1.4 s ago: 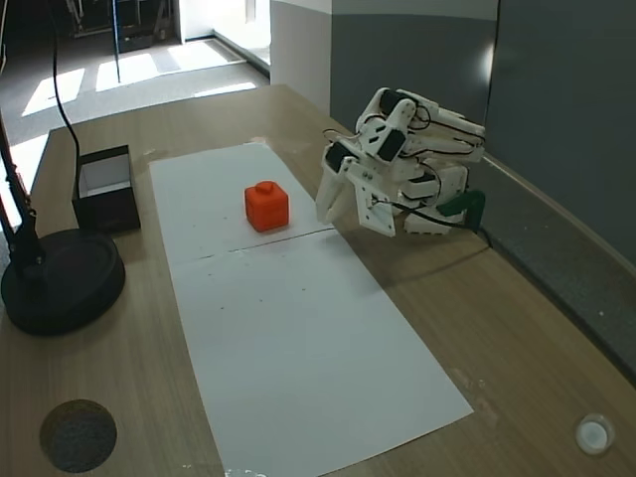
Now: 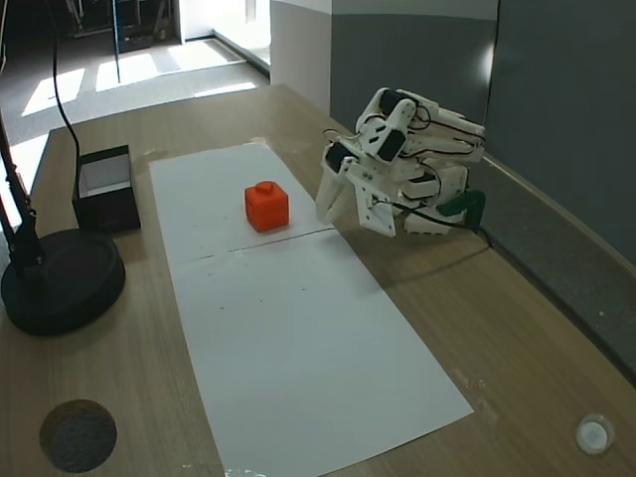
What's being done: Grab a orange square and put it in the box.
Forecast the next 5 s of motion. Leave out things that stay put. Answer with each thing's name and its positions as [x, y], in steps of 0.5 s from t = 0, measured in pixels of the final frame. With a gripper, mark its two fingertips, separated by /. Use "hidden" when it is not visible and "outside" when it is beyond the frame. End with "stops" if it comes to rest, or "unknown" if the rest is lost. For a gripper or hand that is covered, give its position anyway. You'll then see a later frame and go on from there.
orange cube block: [266, 207] [266, 207] [266, 207] [267, 206] [269, 206] [187, 130] [109, 125] [103, 159] [110, 175] [115, 188] [115, 188]
white robot gripper: [320, 220]/[326, 223] [285, 158]/[308, 181] [253, 147]/[296, 169] [241, 184]/[292, 189] [252, 204]/[285, 204] [175, 116]/[202, 138] [99, 110]/[119, 138] [96, 136]/[111, 171] [97, 136]/[114, 166] [111, 117]/[127, 140] [188, 45]/[191, 53]

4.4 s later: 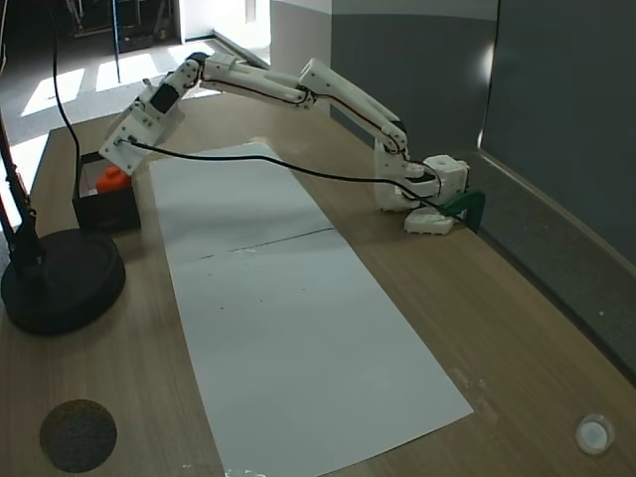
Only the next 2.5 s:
white robot gripper: [97, 135]/[116, 162] [167, 45]/[171, 53] [271, 47]/[274, 53] [291, 90]/[293, 96] [297, 159]/[300, 164] [314, 212]/[320, 216]

